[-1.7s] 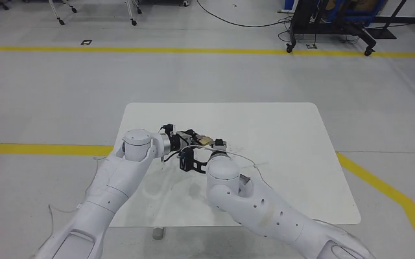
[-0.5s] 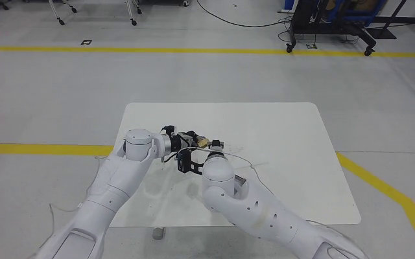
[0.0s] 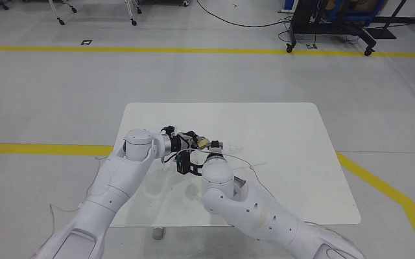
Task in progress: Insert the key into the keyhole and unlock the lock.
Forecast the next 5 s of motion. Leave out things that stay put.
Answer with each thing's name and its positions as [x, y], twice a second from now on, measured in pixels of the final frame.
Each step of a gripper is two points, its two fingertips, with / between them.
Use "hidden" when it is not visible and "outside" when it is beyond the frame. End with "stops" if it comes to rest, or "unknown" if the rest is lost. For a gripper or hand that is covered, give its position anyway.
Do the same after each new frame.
small key: [210, 145] hidden hidden hidden [215, 147] [216, 149] stops

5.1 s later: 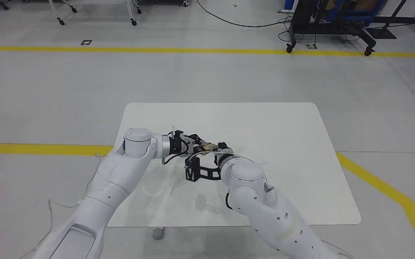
brass padlock: [207, 146] [207, 144] [204, 141] [200, 137] [201, 135] [202, 136] [201, 135] [198, 129] [195, 125] stops
small key: [215, 150] [216, 149] [212, 146] [207, 141] [209, 139] [210, 140] [208, 139] [204, 133] [201, 129] stops
robot's left gripper: [212, 145]/[212, 145] [212, 144]/[212, 144] [209, 141]/[209, 140] [205, 135]/[205, 134] [205, 131]/[205, 130] [209, 135]/[209, 135] [205, 131]/[205, 130] [203, 126]/[203, 126] [197, 120]/[197, 119] stops
robot's right gripper: [215, 148]/[215, 148] [215, 162]/[219, 132] [216, 166]/[223, 127] [201, 155]/[206, 129] [208, 142]/[208, 142] [209, 138]/[209, 138] [209, 136]/[209, 136] [211, 151]/[214, 122] [195, 152]/[204, 124] [197, 139]/[204, 124] [200, 132]/[201, 131]

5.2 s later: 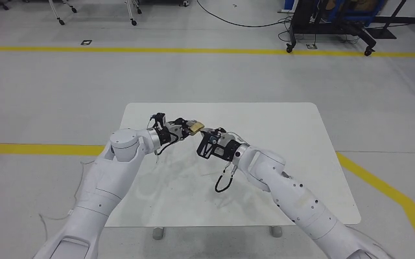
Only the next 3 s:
brass padlock: [195, 126] [196, 121] [198, 118] [201, 125] [209, 144] [206, 151] [204, 150]
small key: [202, 131] [204, 125] [207, 123] [208, 131] [215, 150] [210, 158] [208, 157]
robot's left gripper: [198, 123]/[198, 122] [197, 116]/[197, 116] [196, 116]/[196, 116] [199, 120]/[199, 119] [211, 136]/[212, 136] [201, 154]/[216, 136] [175, 124]/[190, 113]
robot's right gripper: [201, 131]/[201, 131] [202, 125]/[202, 125] [206, 123]/[206, 122] [224, 123]/[244, 100] [257, 121]/[279, 97] [257, 121]/[279, 97] [266, 124]/[285, 96]

